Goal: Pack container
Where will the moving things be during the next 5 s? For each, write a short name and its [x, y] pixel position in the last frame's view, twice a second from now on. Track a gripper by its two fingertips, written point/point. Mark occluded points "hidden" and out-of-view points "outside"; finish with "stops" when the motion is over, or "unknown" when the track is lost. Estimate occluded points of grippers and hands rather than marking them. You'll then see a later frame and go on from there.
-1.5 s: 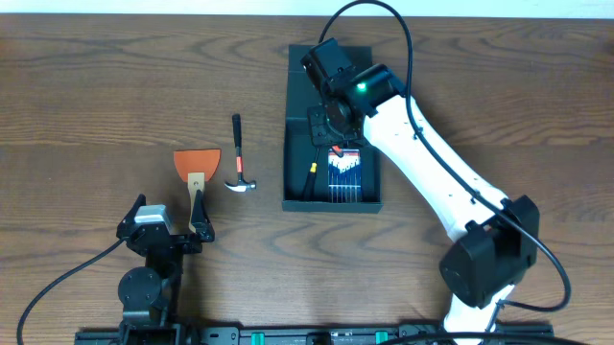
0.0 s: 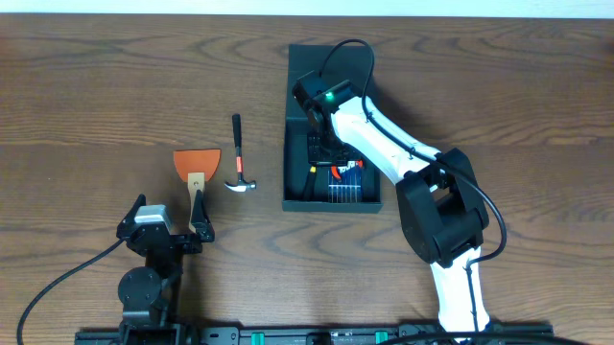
left gripper: [141, 196]/[200, 191] [141, 196]/[200, 191] [141, 196]/[200, 191] [141, 196]/[200, 191] [141, 196]/[200, 191] [135, 194]/[200, 189] [137, 167]/[206, 163] [168, 132]/[229, 132] [203, 137]/[261, 142] [211, 146]/[262, 148] [214, 150]/[264, 152]
right gripper: [330, 165]/[341, 164] [346, 128]/[363, 132] [362, 91]/[386, 100] [384, 72]/[413, 83] [414, 78]/[449, 89] [432, 82]/[470, 92] stops

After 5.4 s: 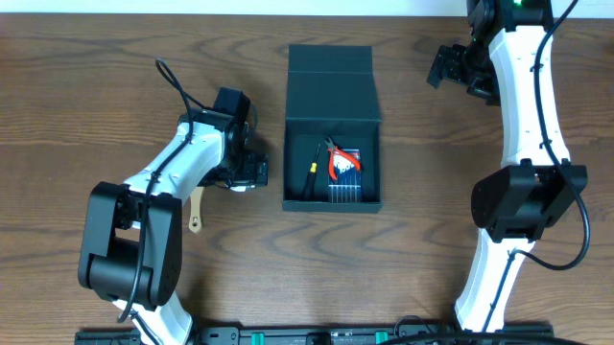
left gripper: [217, 153]/[265, 155] [217, 153]/[266, 155] [218, 155]/[266, 158] [219, 159]/[266, 163] [220, 159]/[266, 163] [220, 159]/[266, 162] [224, 159]/[259, 161] [229, 159]/[249, 161] [232, 160]/[246, 161] stops

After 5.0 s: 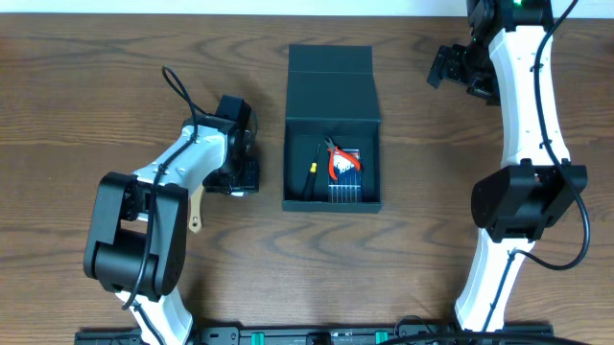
small claw hammer: [238, 159] [238, 159] [237, 136] [237, 117] [288, 125] [322, 139] [328, 151] [329, 156] stops
left gripper: [234, 163]/[243, 164] [234, 162]/[243, 163] [233, 143]/[241, 144] [231, 132]/[241, 133] [280, 138]/[290, 141] [312, 149]/[321, 154] [319, 157]/[327, 163] [321, 161]/[328, 167] stops

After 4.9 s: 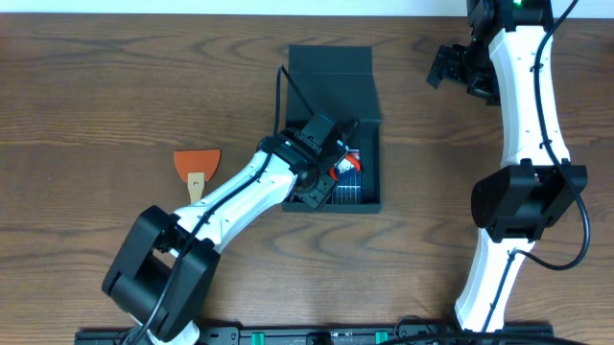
left gripper: [321, 163]/[328, 169] [321, 165]/[328, 171] [322, 165]/[328, 171] [322, 165]/[329, 171] [321, 163]/[333, 173] [318, 154]/[343, 175] [309, 131]/[339, 149] [247, 105]/[284, 112] [186, 129]/[225, 126] [185, 167]/[229, 161] [181, 170]/[230, 166]

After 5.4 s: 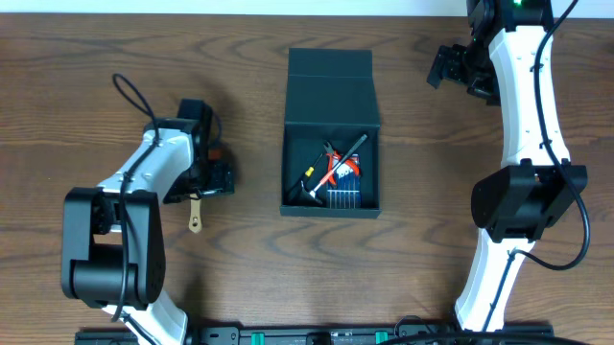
orange scraper with wooden handle: [197, 182] [197, 182] [197, 182] [198, 181] [198, 180] [196, 167] [194, 147] [224, 137] [283, 144] [321, 153] [321, 164]
left gripper: [176, 173]/[225, 168] [176, 173]/[225, 167] [177, 173]/[223, 168] [182, 177]/[213, 173] [190, 178]/[206, 176] [191, 168]/[202, 165] [189, 150]/[200, 146] [219, 141]/[230, 138] [278, 150]/[288, 149] [316, 159]/[326, 160] [317, 167]/[327, 168]

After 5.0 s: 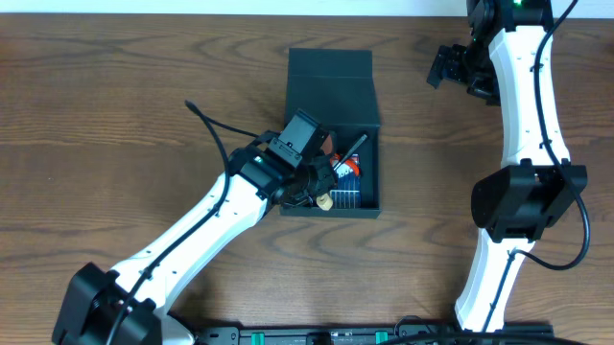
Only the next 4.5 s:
left gripper: [317, 167]/[327, 168] [321, 164]/[332, 165] [321, 158]/[344, 159] [320, 153]/[351, 158] [321, 158]/[349, 163] [321, 160]/[350, 164] [321, 161]/[350, 166] [320, 158]/[353, 164] [321, 150]/[359, 158] [321, 145]/[362, 153]

